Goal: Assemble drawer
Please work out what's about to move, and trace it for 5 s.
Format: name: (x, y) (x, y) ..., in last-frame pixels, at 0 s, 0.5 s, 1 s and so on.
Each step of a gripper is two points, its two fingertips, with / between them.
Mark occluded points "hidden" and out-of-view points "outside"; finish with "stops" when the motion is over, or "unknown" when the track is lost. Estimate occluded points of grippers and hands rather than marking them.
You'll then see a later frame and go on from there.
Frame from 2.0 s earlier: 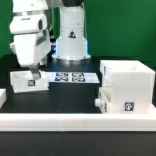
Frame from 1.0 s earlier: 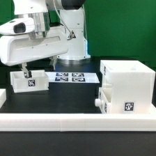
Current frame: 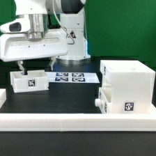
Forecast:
small white drawer with knob: (29, 80) (29, 80) (29, 80) (29, 81) (29, 81) (36, 80) (50, 79) (58, 79) (62, 79) (68, 79) (81, 81)
gripper: (26, 74)/(46, 72) (27, 75)/(47, 72) (30, 78)/(49, 76) (33, 82)/(49, 80) (40, 82)/(42, 81) (45, 80)/(47, 80) (64, 78)/(66, 78) (67, 79)/(68, 78) (67, 78)/(68, 78) (67, 78)/(67, 78) (73, 80)/(73, 79)

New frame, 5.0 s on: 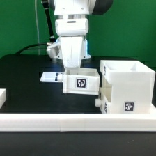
small white drawer with knob: (81, 81) (82, 82) (84, 84) (84, 84) (83, 85) (81, 86) (86, 86) stops
gripper: (73, 80)/(73, 79) (74, 80)/(74, 80) (75, 82)/(75, 82) (75, 82)/(75, 82) (75, 82)/(75, 81) (72, 83)/(72, 82) (77, 83)/(77, 83) (77, 84)/(77, 83) (77, 81)/(77, 81) stops

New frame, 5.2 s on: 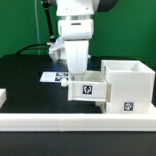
small white drawer with knob: (87, 86) (90, 86) (91, 86) (91, 86) (93, 86) (97, 86) (101, 86) (102, 87) (102, 87) (102, 87) (104, 87)
gripper: (77, 83)/(77, 82) (80, 83)/(80, 82) (80, 83)/(80, 83) (81, 83)/(80, 82) (80, 83)/(80, 83) (86, 84)/(86, 83) (90, 84)/(90, 83) (91, 84)/(89, 79) (89, 75)/(86, 69) (73, 71)/(71, 66) (72, 91)/(70, 82)

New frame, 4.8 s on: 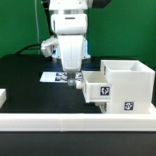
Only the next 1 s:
small white drawer with knob: (102, 87) (108, 87) (120, 87)
gripper: (71, 84)/(69, 76) (76, 92)/(75, 83) (92, 92)/(90, 83)

